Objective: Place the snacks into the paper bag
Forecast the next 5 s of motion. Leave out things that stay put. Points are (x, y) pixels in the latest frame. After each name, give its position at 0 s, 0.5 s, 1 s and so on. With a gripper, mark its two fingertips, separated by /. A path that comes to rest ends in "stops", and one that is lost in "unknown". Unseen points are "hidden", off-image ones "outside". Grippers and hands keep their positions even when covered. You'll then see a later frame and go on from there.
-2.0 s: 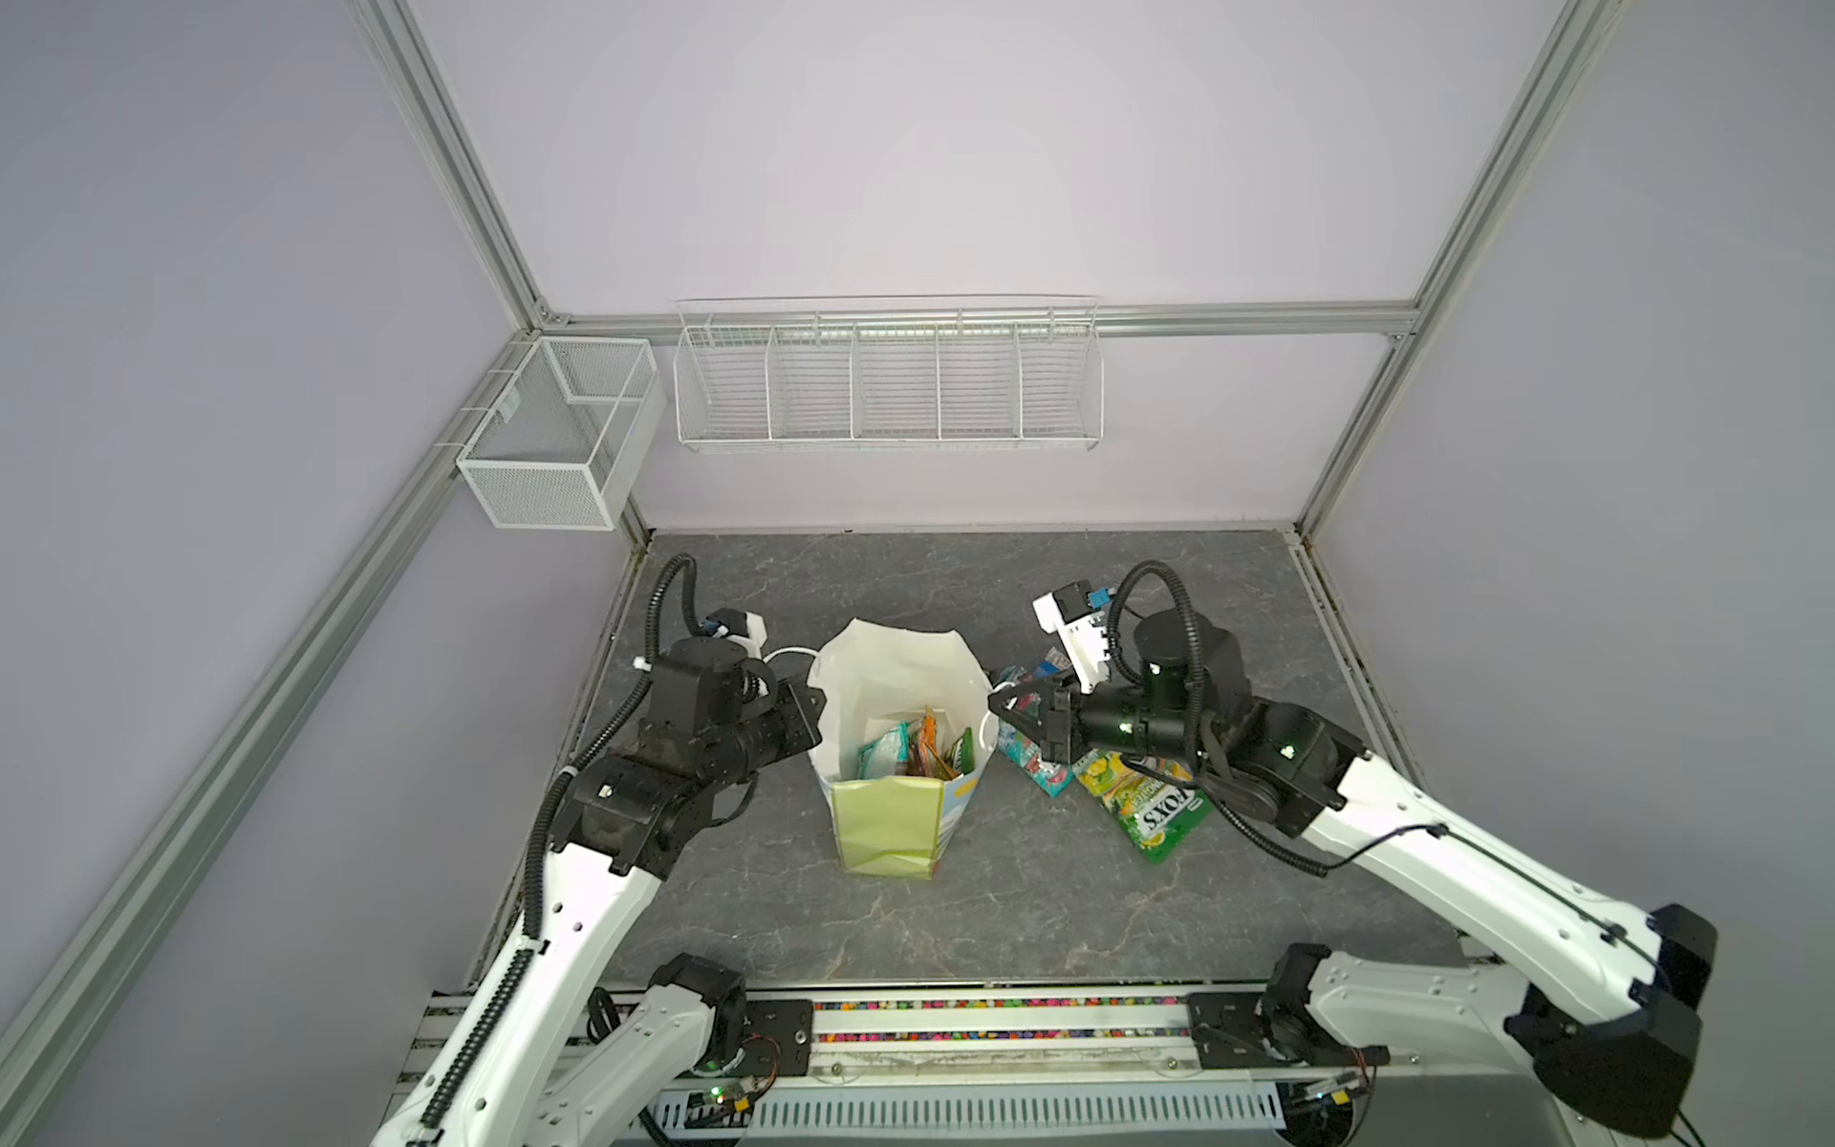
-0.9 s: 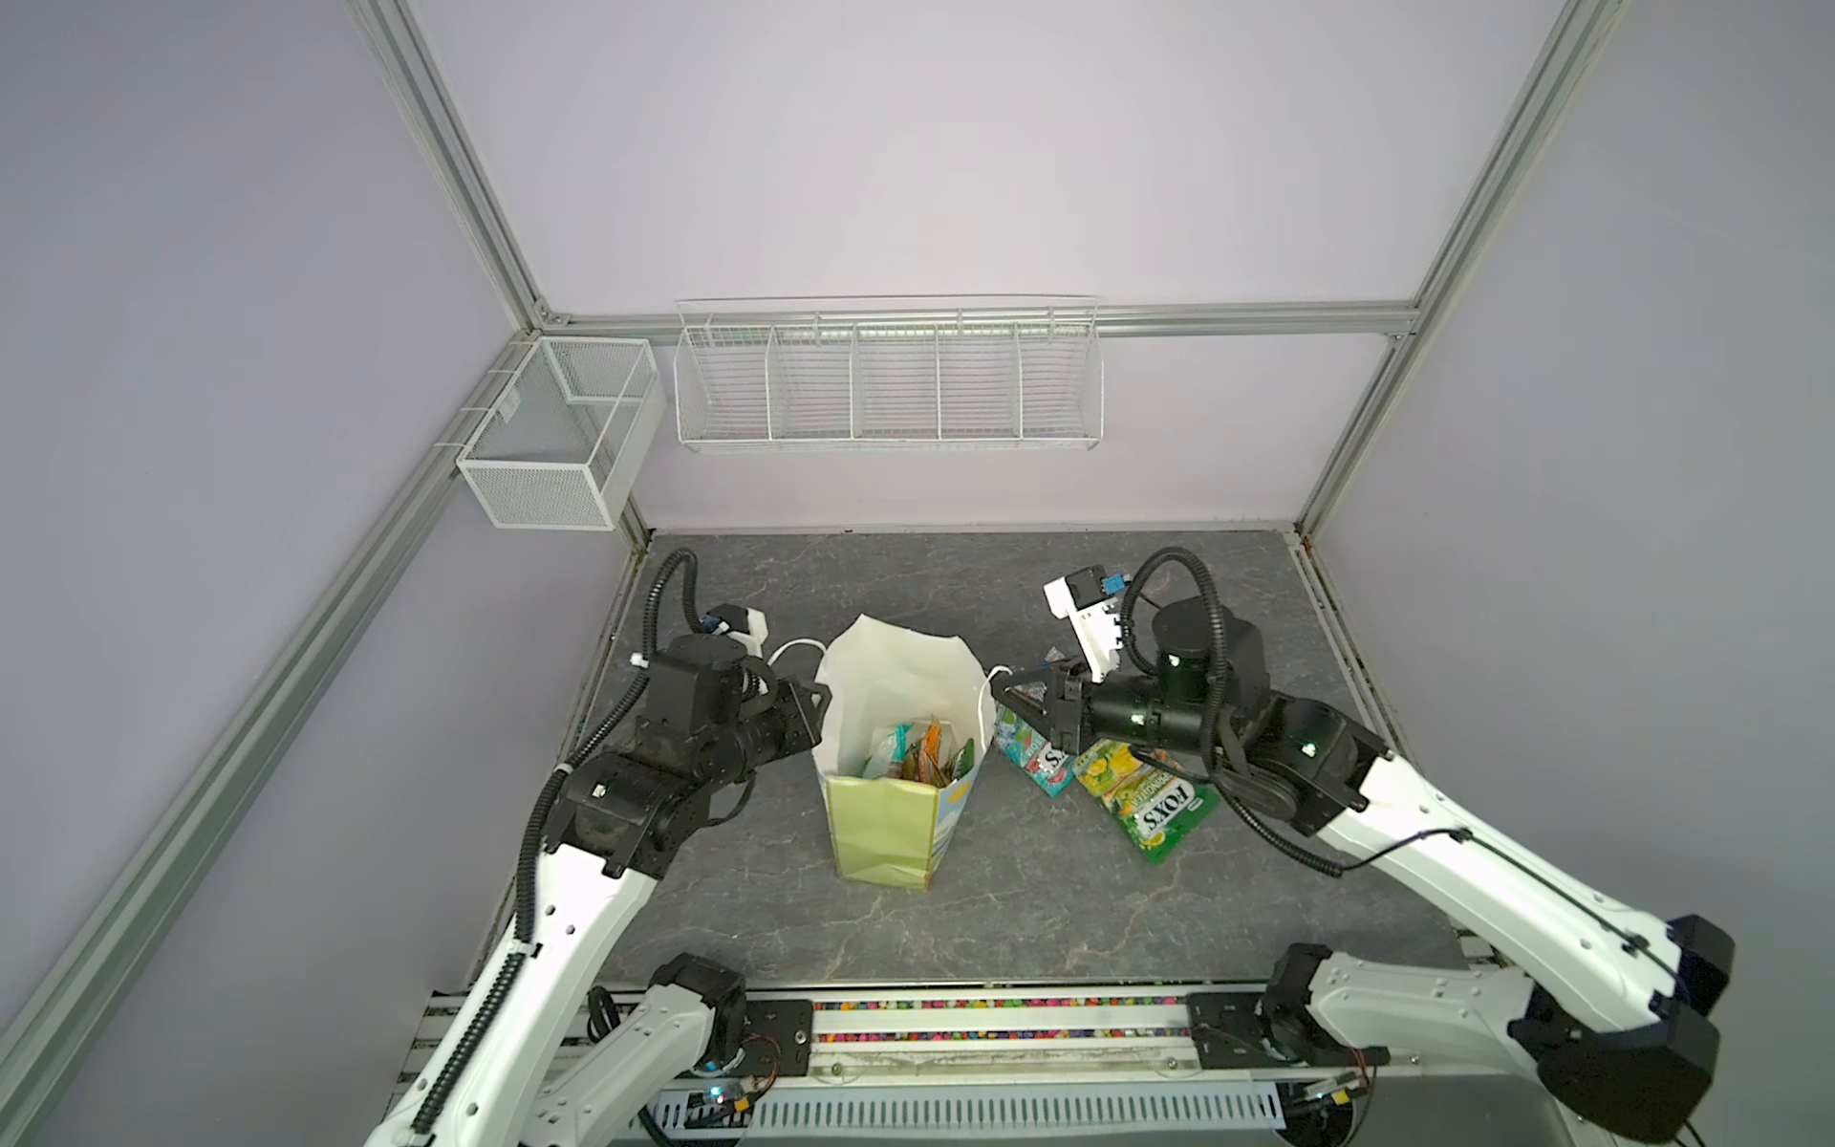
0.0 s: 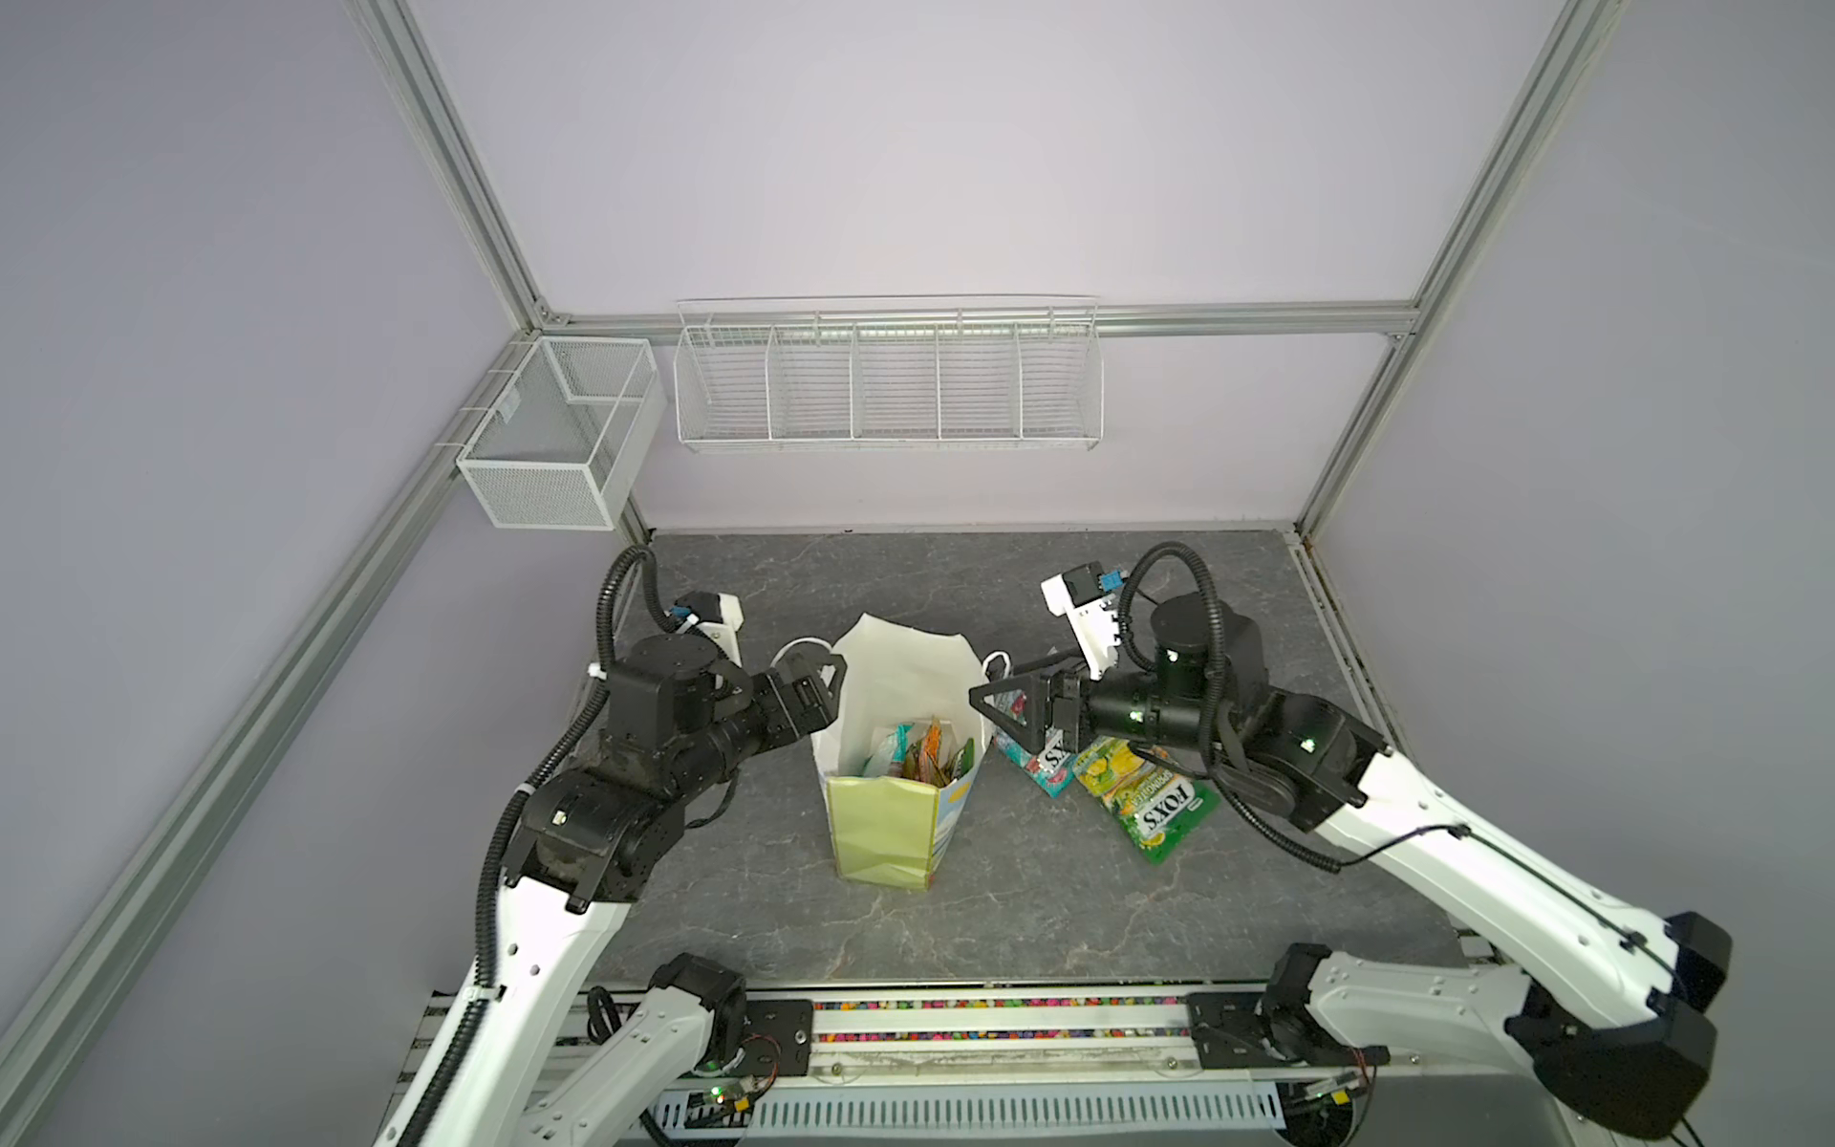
white and yellow-green paper bag: (900, 748) (900, 748) (899, 750) (895, 753) (868, 752) stops
robot's left gripper: (771, 689)/(840, 664) (768, 688)/(833, 667) (778, 671)/(806, 663) (781, 667)/(784, 667) (761, 672)/(764, 671) (746, 676)/(749, 675) (750, 684)/(753, 683) stops
robot's right gripper: (971, 693)/(1015, 669) (997, 680)/(1046, 652) (1055, 652)/(1113, 631) (1095, 628)/(1157, 621) (1059, 642)/(1120, 635) (1014, 648)/(1067, 634) (975, 651)/(1021, 636) (955, 672)/(999, 652) (945, 677)/(988, 653) (944, 680)/(983, 659) (950, 679)/(974, 665)

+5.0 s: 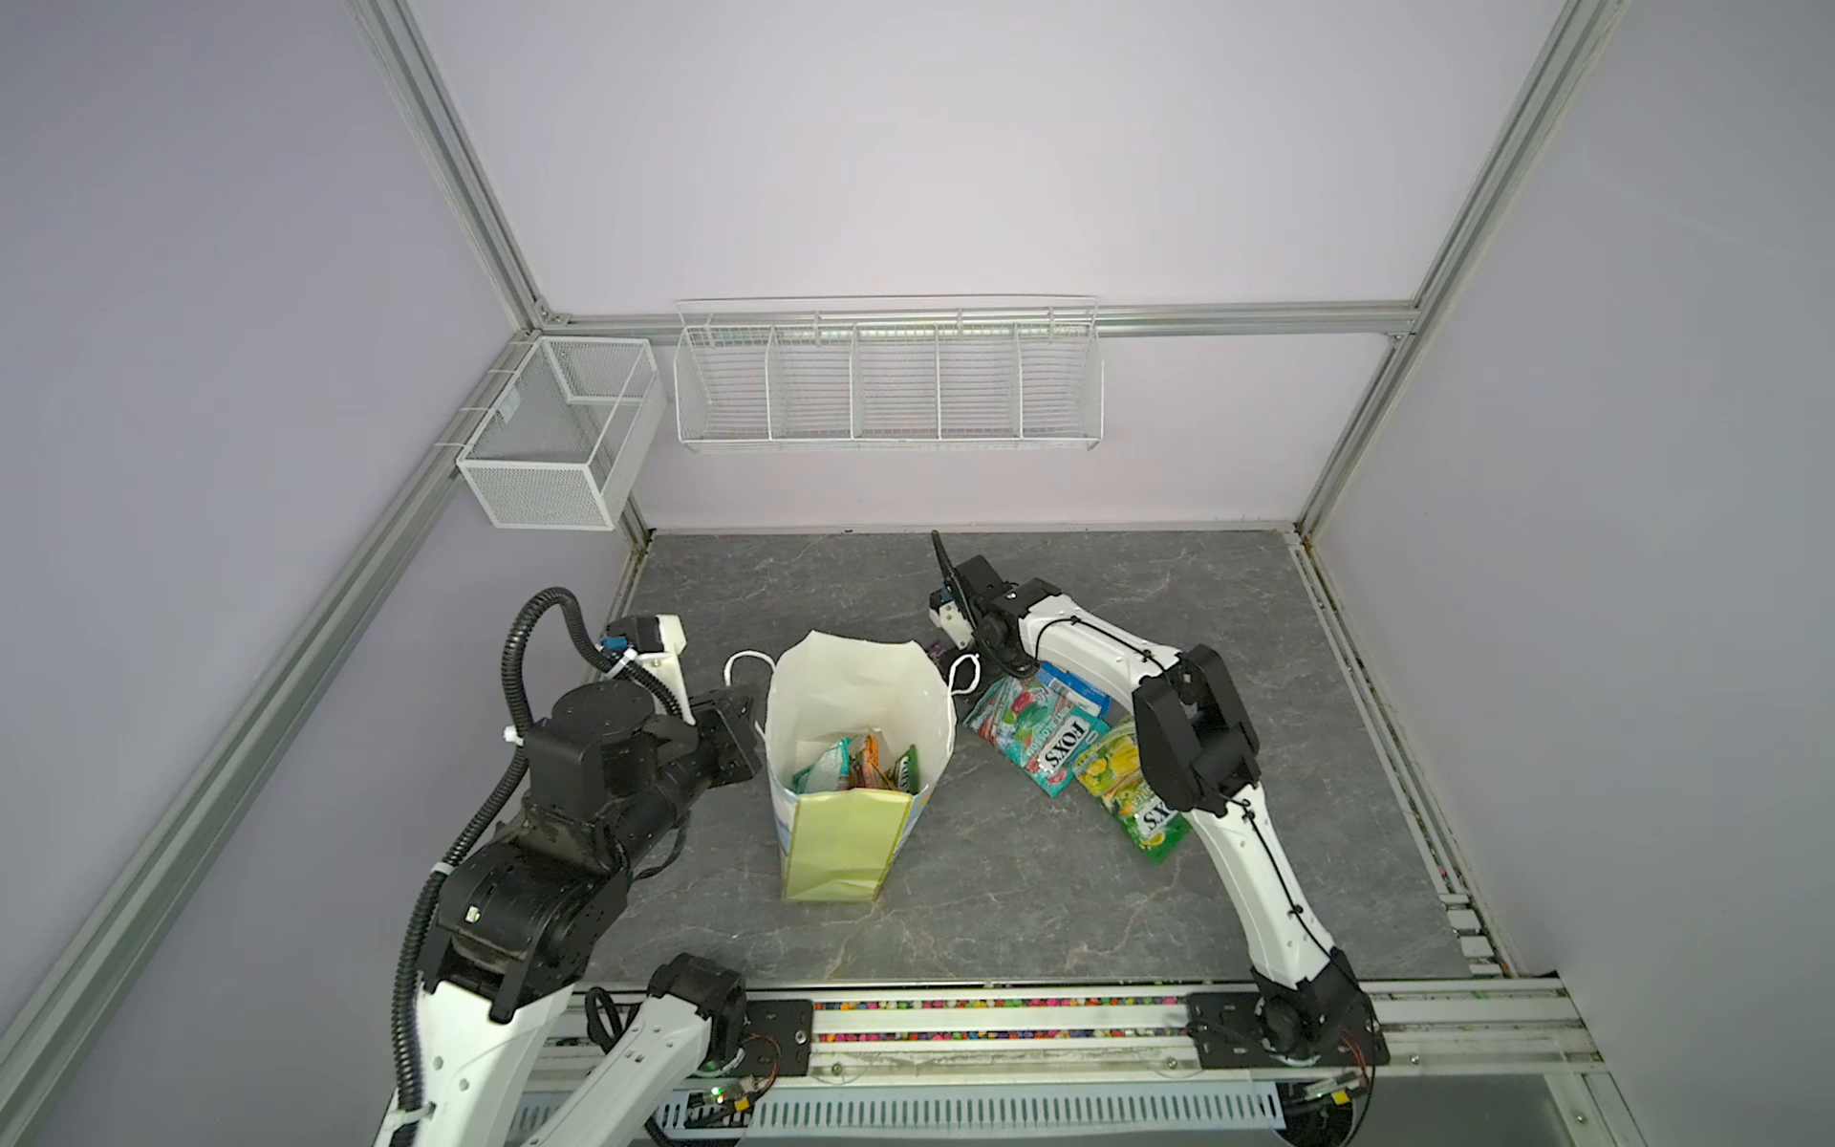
small purple candy packet: (955, 674) (951, 664) (949, 648) (969, 613) (995, 596) (999, 611) (964, 636) (940, 648) (912, 674) (897, 682) (891, 686)
robot's left gripper: (753, 690)/(756, 690) (754, 691)/(757, 690) (755, 691)/(757, 690) (758, 688)/(761, 687) (767, 683)/(770, 682) (776, 681)/(779, 680) (782, 680)/(784, 679) (792, 675)/(795, 674) stops
robot's right gripper: (950, 679)/(974, 665) (953, 675)/(962, 670) (953, 657)/(961, 653) (974, 627)/(982, 624) (1002, 618)/(1010, 614) (1003, 639)/(1010, 633) (969, 666)/(977, 658) (945, 677)/(952, 670) (917, 698)/(925, 691) (904, 704)/(911, 697) (897, 712)/(905, 704)

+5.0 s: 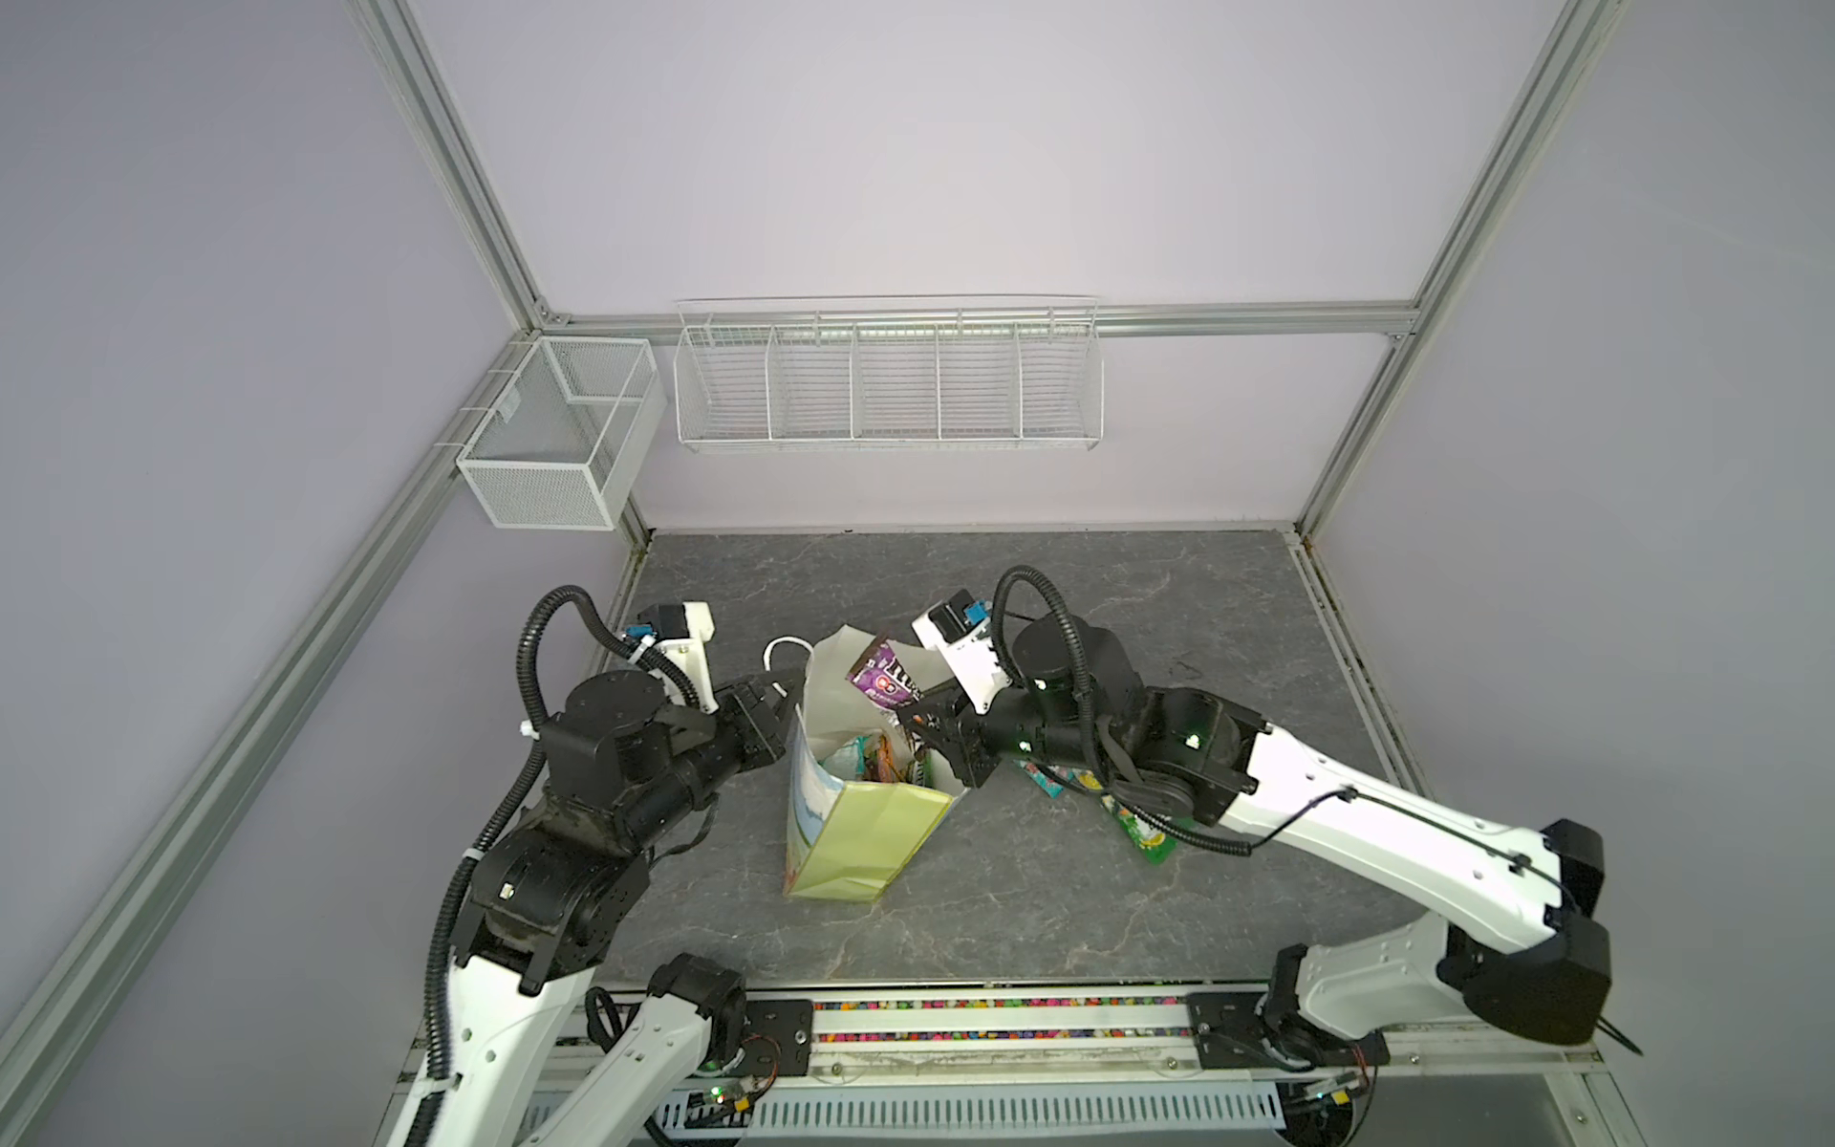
robot's right gripper: (897, 711)/(905, 704) (893, 718)/(902, 709) (888, 723)/(898, 715) (887, 726)/(897, 716) (875, 741)/(906, 715) (874, 748)/(921, 702) (948, 728)/(1011, 680) (1024, 705)/(1089, 679) (1095, 707)/(1162, 704) (1144, 733)/(1208, 750) (1166, 765)/(1211, 803)

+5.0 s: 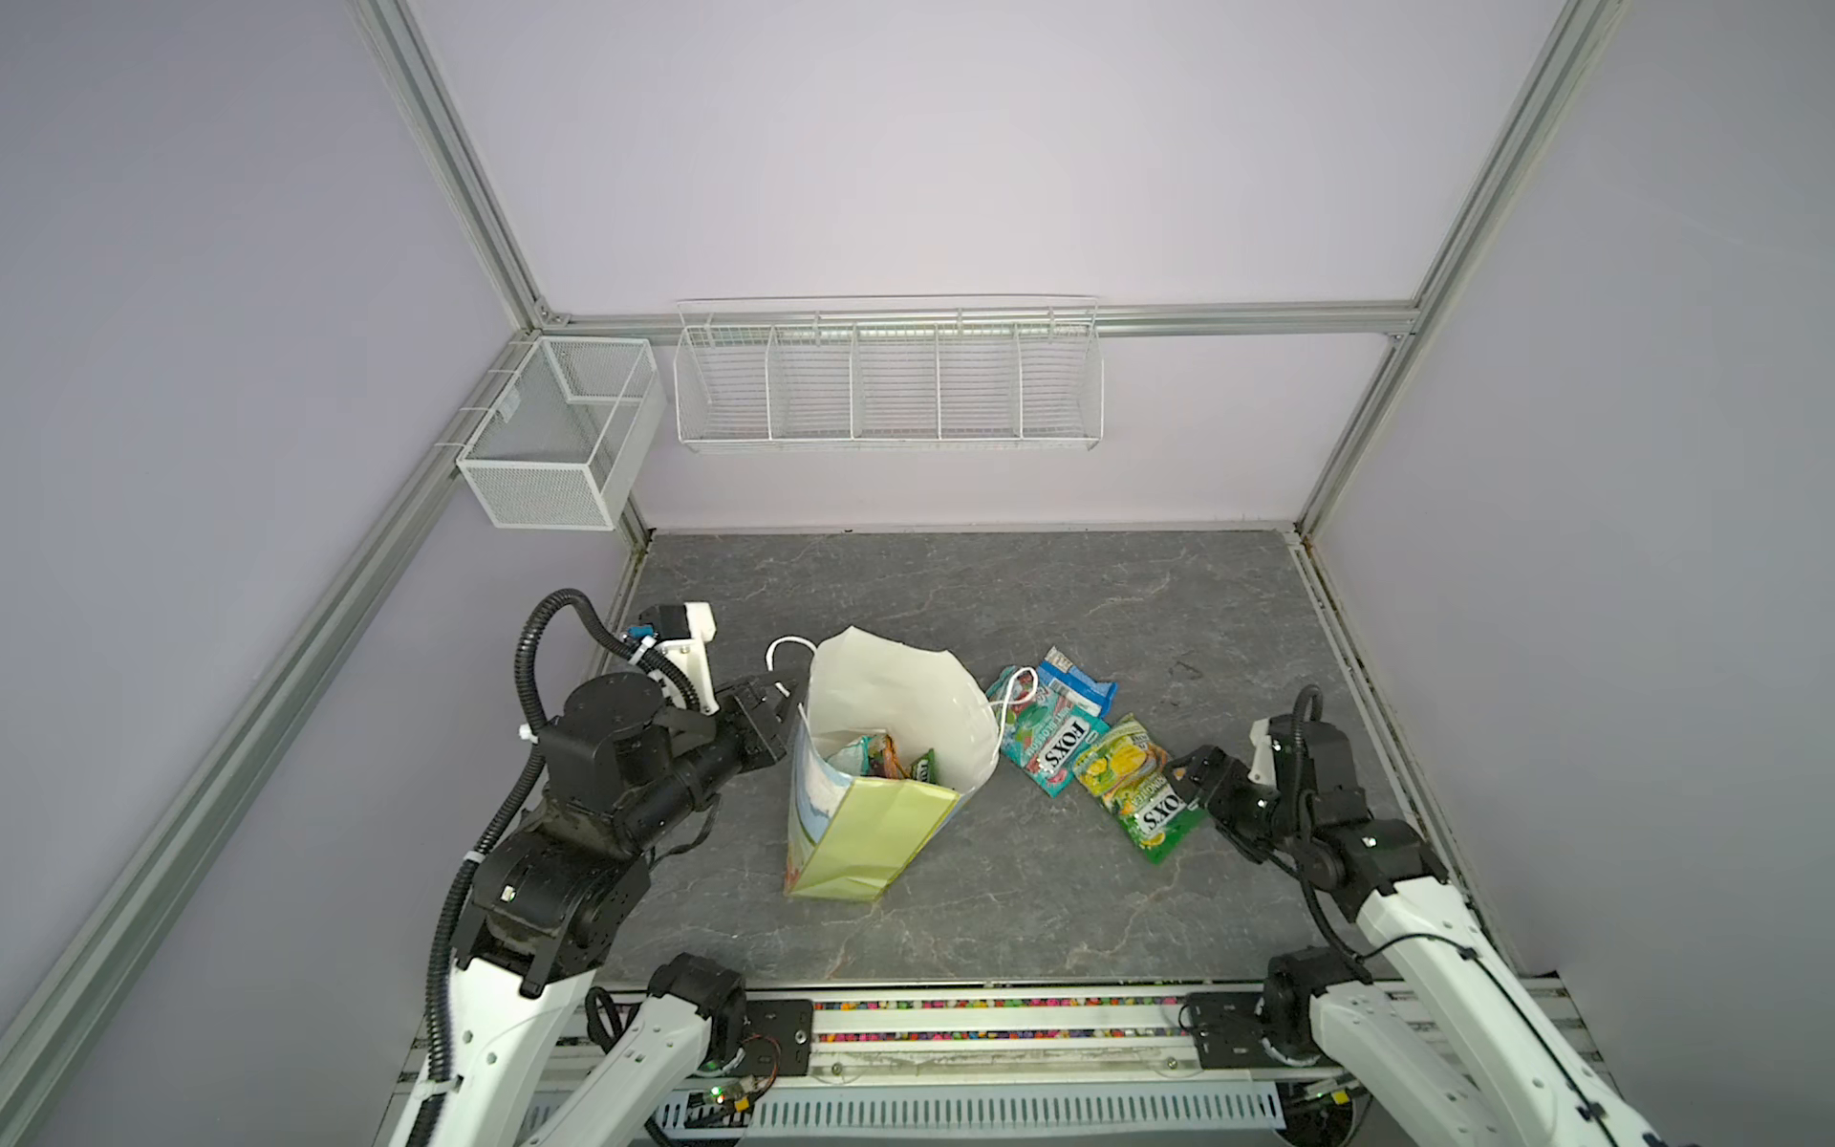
green and yellow Fox's candy pouch: (1144, 789) (1144, 789) (1144, 789) (1138, 789) (1138, 789) (1144, 789) (1153, 783) (1163, 777) (1169, 766) (1171, 751) (1174, 737)
robot's right gripper: (1169, 766)/(1212, 807) (1182, 786)/(1208, 837) (1176, 795)/(1201, 846) (1167, 777)/(1190, 829) (1171, 790)/(1184, 820) (1181, 821)/(1182, 823) (1183, 811)/(1184, 813) (1196, 783)/(1197, 784) (1201, 761)/(1202, 762) (1207, 744)/(1208, 744) (1202, 727)/(1203, 727)

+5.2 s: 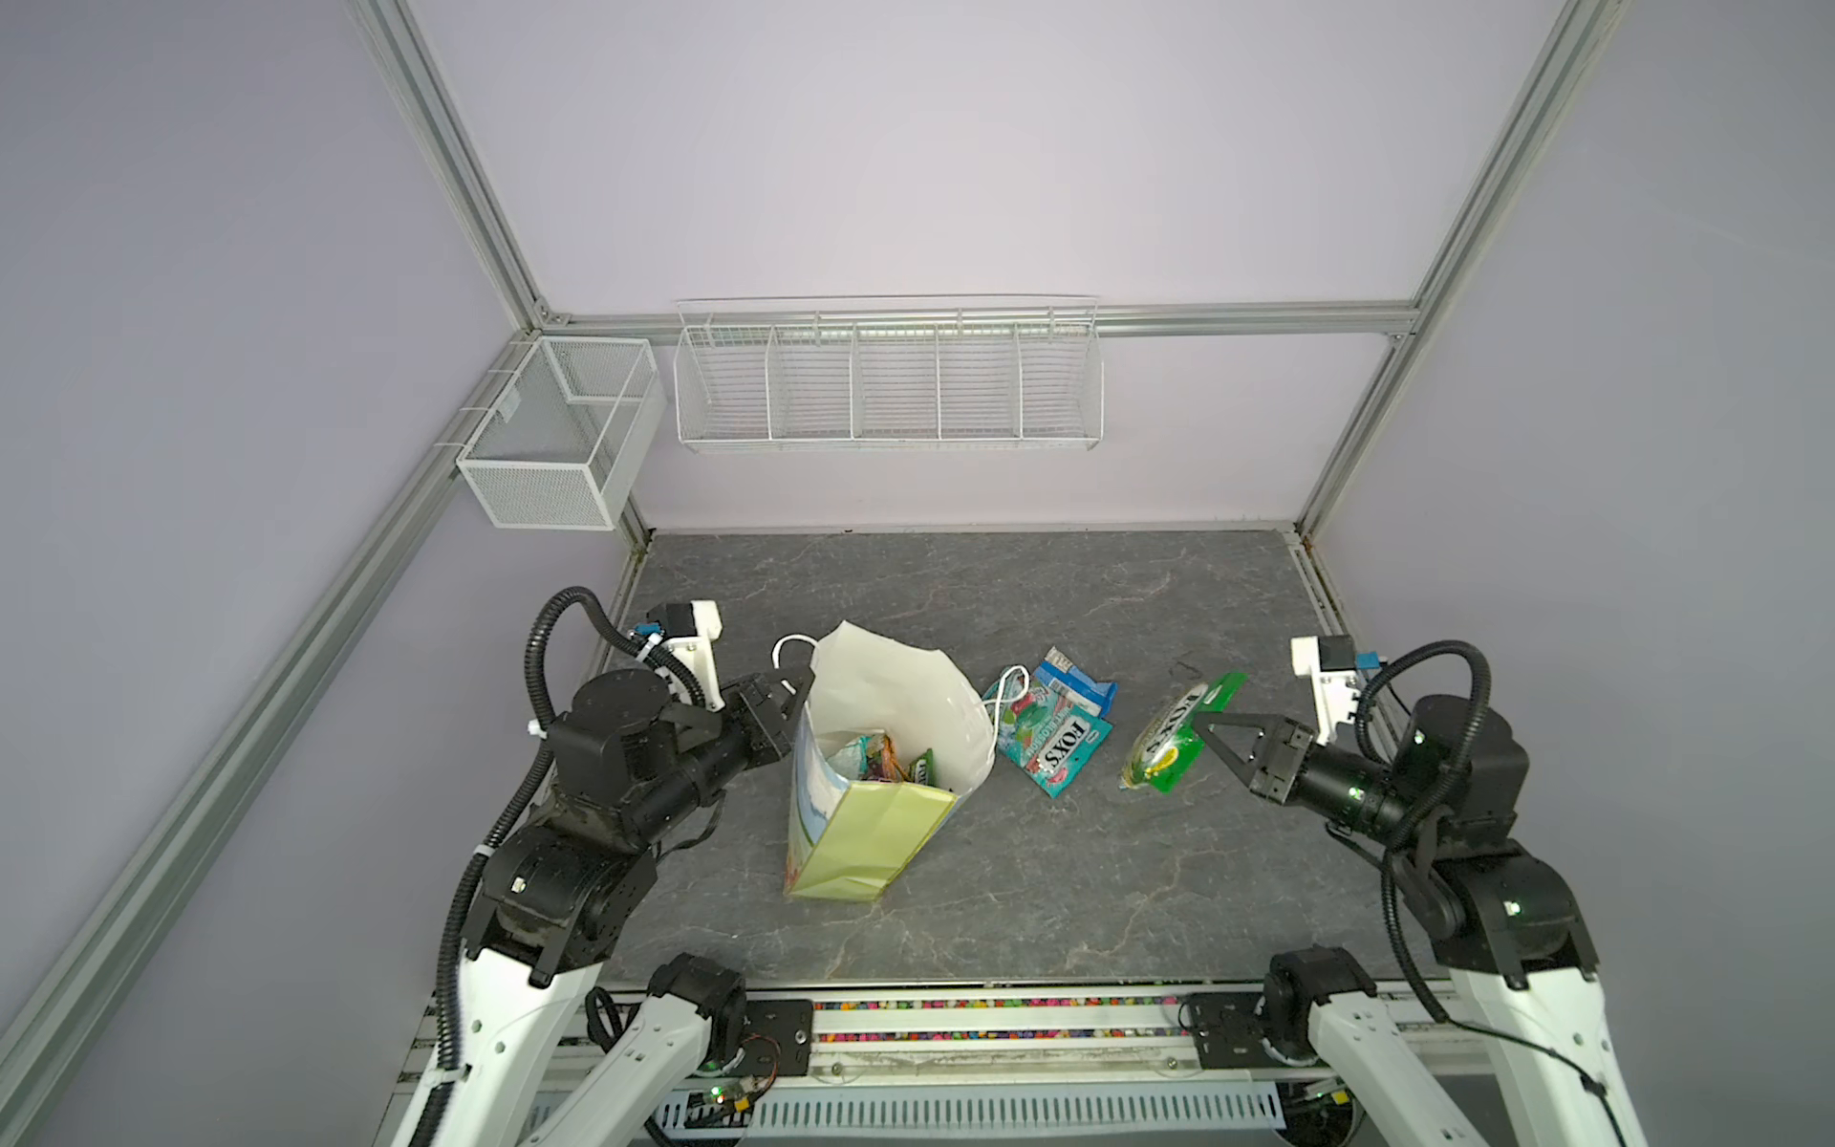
green and yellow Fox's candy pouch: (1176, 731) (1176, 736) (1148, 727) (1053, 725) (984, 707) (939, 690) (896, 687) (898, 694) (877, 695) (865, 699) (860, 705)
robot's right gripper: (1199, 716)/(1200, 716) (1192, 701)/(1193, 700) (1166, 701)/(1166, 700) (1074, 717)/(1074, 716) (974, 688)/(975, 686) (931, 668)/(931, 667) (898, 662)/(898, 660) (887, 671)/(888, 670) (870, 672)/(870, 671) (859, 676)/(859, 675) (847, 682)/(847, 681)

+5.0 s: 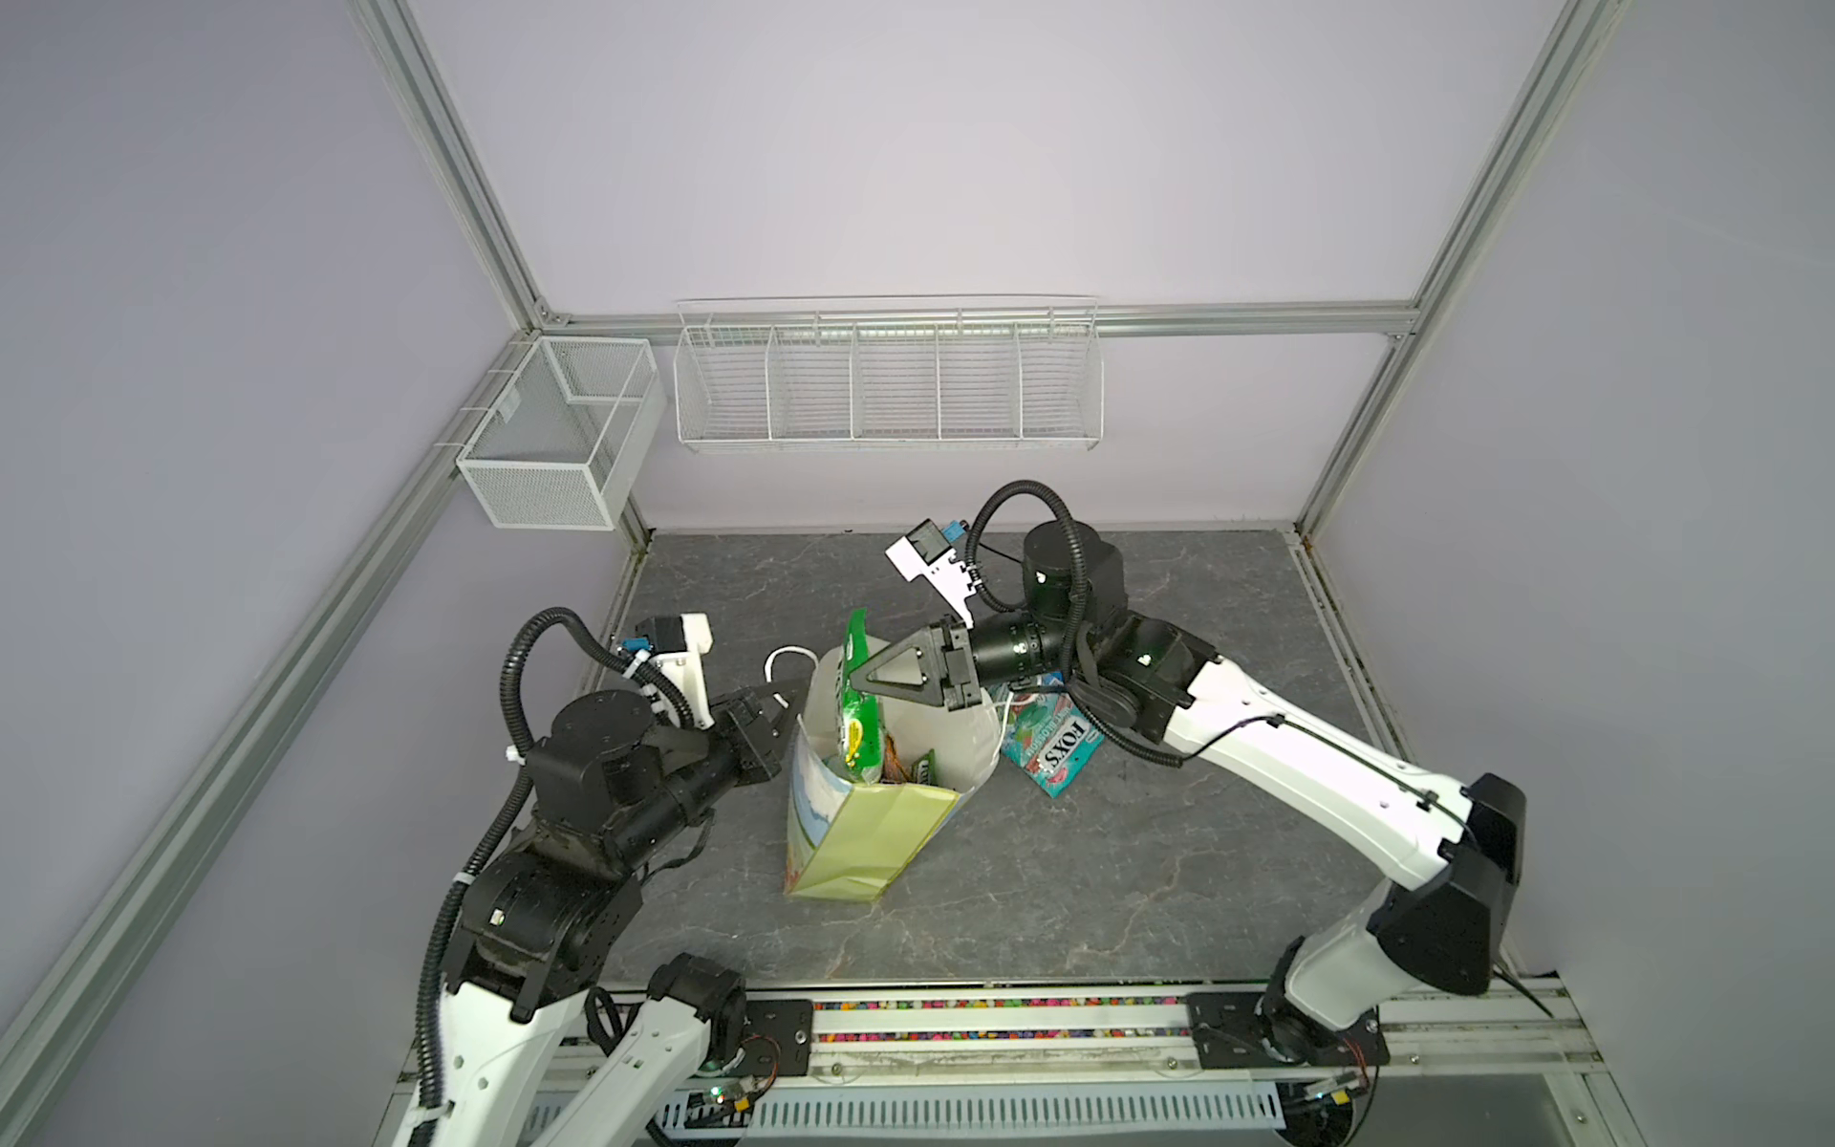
green and yellow Fox's candy pouch: (860, 705) (855, 708) (852, 712) (852, 717) (846, 738) (835, 758) stops
robot's right gripper: (847, 681)/(847, 681) (844, 681)/(844, 680) (843, 690)/(843, 689) (845, 698)/(845, 698) (844, 701)/(848, 695) (862, 700)/(876, 683) (927, 687)/(953, 664) (982, 684)/(1015, 664) (1007, 694)/(1042, 678) (1024, 704)/(1061, 693) (1041, 714)/(1080, 711)

